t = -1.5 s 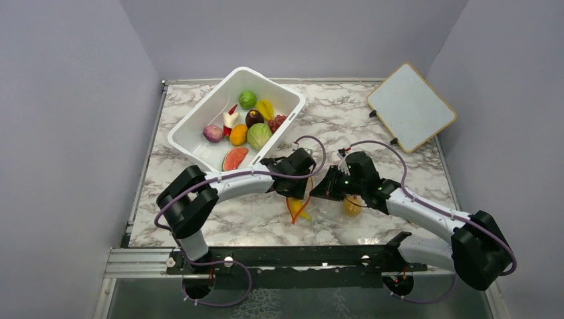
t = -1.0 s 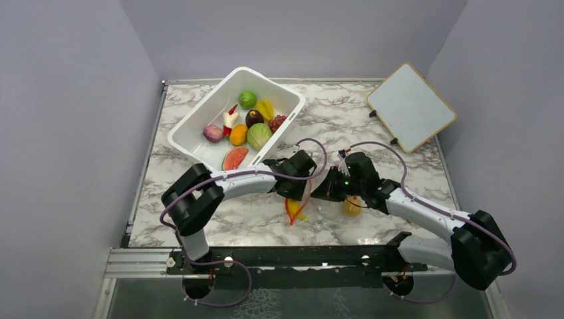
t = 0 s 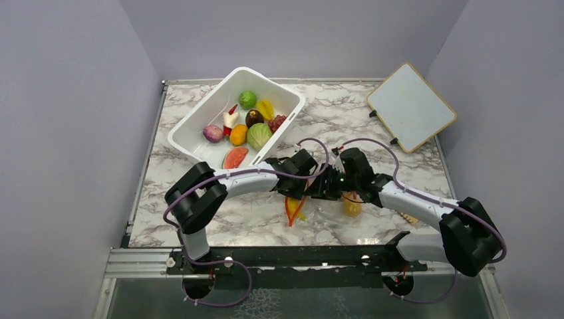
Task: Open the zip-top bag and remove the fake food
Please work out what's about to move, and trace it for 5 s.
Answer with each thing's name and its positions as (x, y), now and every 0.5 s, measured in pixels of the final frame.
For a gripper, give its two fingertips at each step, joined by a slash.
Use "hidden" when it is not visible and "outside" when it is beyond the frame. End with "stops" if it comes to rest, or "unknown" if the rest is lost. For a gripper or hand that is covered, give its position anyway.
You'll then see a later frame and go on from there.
yellow toy banana: (296, 207) (293, 203) (289, 200) (279, 185) (264, 164) (242, 150) (231, 158) (229, 162) (234, 164) (233, 167) (232, 170)
robot's left gripper: (292, 194)/(299, 196) (292, 190)/(299, 192) (289, 185)/(296, 188) (284, 176)/(290, 181) (262, 149)/(270, 151) (231, 126)/(239, 126) (217, 154)/(225, 152) (223, 164)/(229, 162) (221, 156)/(229, 153) (213, 160)/(237, 151) (253, 147)/(272, 146)

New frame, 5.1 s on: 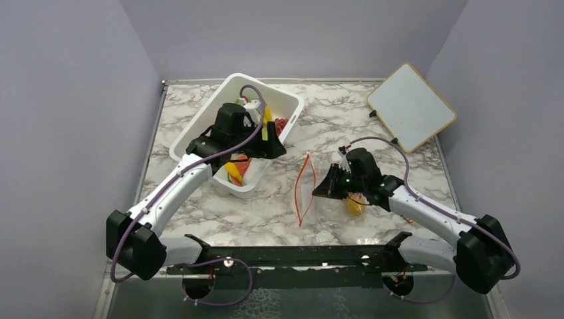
clear zip-top bag with orange zipper: (330, 193) (332, 193) (334, 193) (333, 194) (332, 195) (329, 197) (325, 198) (321, 200) (316, 203) stops
orange-brown toy food piece: (353, 196) hidden hidden hidden (352, 195) (346, 200) (338, 206) (335, 209) (332, 211) (325, 211) (323, 209)
red toy chili pepper: hidden hidden hidden hidden (357, 190) (354, 195) (350, 203) (347, 206) (345, 208) (338, 204) (336, 202)
round yellow toy fruit: (356, 206) (357, 206) (359, 205) (358, 206) (356, 208) (351, 215) (344, 224) (339, 228) (334, 232) (323, 229) (322, 226)
robot's left gripper: (268, 148)/(285, 150) (303, 175)/(309, 176) (312, 182)/(315, 182) (310, 184)/(313, 184) (312, 184)/(315, 185) (312, 185)/(315, 186) (312, 188)/(315, 188) (309, 191)/(312, 192) (310, 193)/(315, 193) (314, 200)/(320, 201) (315, 201)/(322, 201)
robot's right gripper: (313, 193)/(314, 193) (316, 190)/(317, 190) (318, 190)/(319, 190) (318, 185)/(322, 186) (310, 192)/(317, 194) (315, 191)/(315, 191) (312, 184)/(312, 184) (326, 175)/(333, 176) (349, 203)/(357, 207) (337, 208)/(341, 211) (344, 198)/(348, 199)

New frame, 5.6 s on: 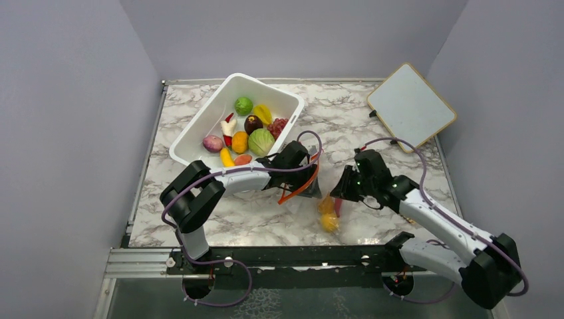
orange-brown toy food piece: (327, 206) (323, 205) (317, 204) (311, 203) (306, 200) stops
robot's left gripper: (313, 196)/(321, 196) (310, 196)/(319, 197) (304, 199)/(315, 200) (307, 200)/(315, 202) (302, 195)/(305, 197) (290, 193)/(304, 199) (294, 198)/(312, 206) (297, 198)/(316, 207) (300, 198)/(311, 202) (290, 191)/(306, 198) (294, 192)/(312, 201)
robot's right gripper: (332, 193)/(335, 194) (331, 204)/(334, 205) (328, 203)/(330, 204) (323, 204)/(325, 205) (327, 203)/(330, 205) stops

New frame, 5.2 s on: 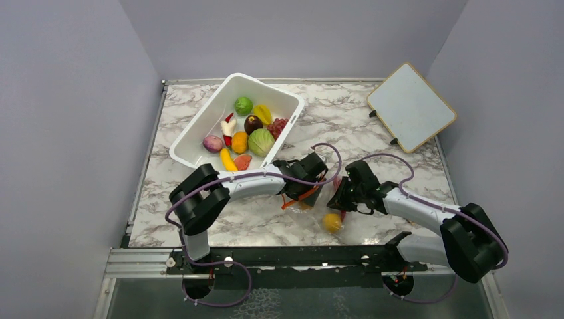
yellow toy banana: (228, 160) (228, 160) (228, 160) (228, 160) (228, 160) (228, 160) (228, 160) (228, 160) (231, 167) (233, 171) (233, 171)
robot's left gripper: (296, 194)/(312, 202) (300, 196)/(310, 201) (300, 191)/(302, 192) (300, 192)/(316, 199) (303, 199)/(322, 208) (301, 196)/(317, 202) (295, 195)/(300, 197) (290, 178)/(295, 180) (280, 156)/(285, 156) (250, 139)/(255, 138) (240, 157)/(253, 154)
robot's right gripper: (329, 204)/(331, 206) (328, 204)/(331, 206) (333, 203)/(336, 204) (335, 202)/(337, 203) (329, 203)/(331, 204) (328, 204)/(331, 205) (333, 203)/(336, 204) (340, 200)/(342, 201) (342, 196)/(345, 197) (342, 193)/(345, 194) (346, 192)/(350, 193)

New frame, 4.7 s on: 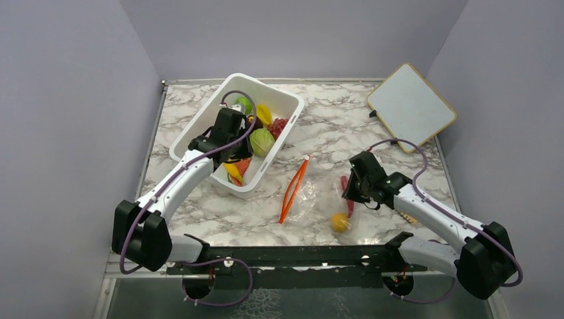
clear zip-top bag with orange zipper: (319, 197) (319, 197) (319, 197) (319, 197) (319, 196) (321, 195) (324, 196) (327, 198) stops
yellow toy banana: (233, 171) (233, 171) (232, 167) (227, 159) stops
round yellow toy fruit: (339, 222) (339, 222) (339, 222) (339, 222) (340, 221) (341, 215) (345, 218) (348, 219) stops
robot's left gripper: (246, 151)/(251, 150) (238, 156)/(254, 154) (267, 154)/(281, 155) (293, 175)/(305, 179) (283, 179)/(295, 183) (279, 179)/(285, 181) (286, 187)/(291, 189) (303, 190)/(312, 191) (309, 194)/(319, 195) (309, 201)/(319, 201) (310, 201)/(319, 202)
robot's right gripper: (344, 195)/(347, 196) (348, 193)/(352, 194) (352, 197)/(358, 200) (350, 198)/(355, 201) (342, 202)/(347, 204) (343, 195)/(348, 197) (344, 192)/(350, 193) (365, 182)/(370, 185) (355, 186)/(358, 188) (350, 186)/(352, 188) (354, 191)/(356, 192)

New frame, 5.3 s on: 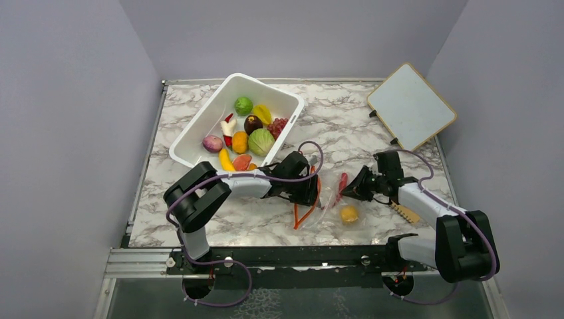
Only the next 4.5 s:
red toy chili pepper: (340, 189) (340, 190) (341, 191) (341, 192) (341, 192) (341, 192) (331, 189) (326, 185) (321, 181) (321, 181)
robot's left gripper: (311, 204)/(320, 205) (319, 202)/(327, 206) (322, 206)/(327, 209) (324, 210)/(333, 213) (325, 206)/(334, 207) (327, 212)/(331, 213) (315, 207)/(317, 207) (301, 202)/(302, 202) (303, 197)/(304, 197) (303, 196)/(304, 196)
robot's right gripper: (342, 192)/(343, 193) (342, 198)/(343, 199) (342, 199)/(343, 200) (343, 201)/(344, 202) (343, 202)/(344, 203) (342, 203)/(343, 204) (345, 202)/(346, 203) (348, 197)/(350, 198) (340, 183)/(345, 186) (331, 186)/(339, 189)

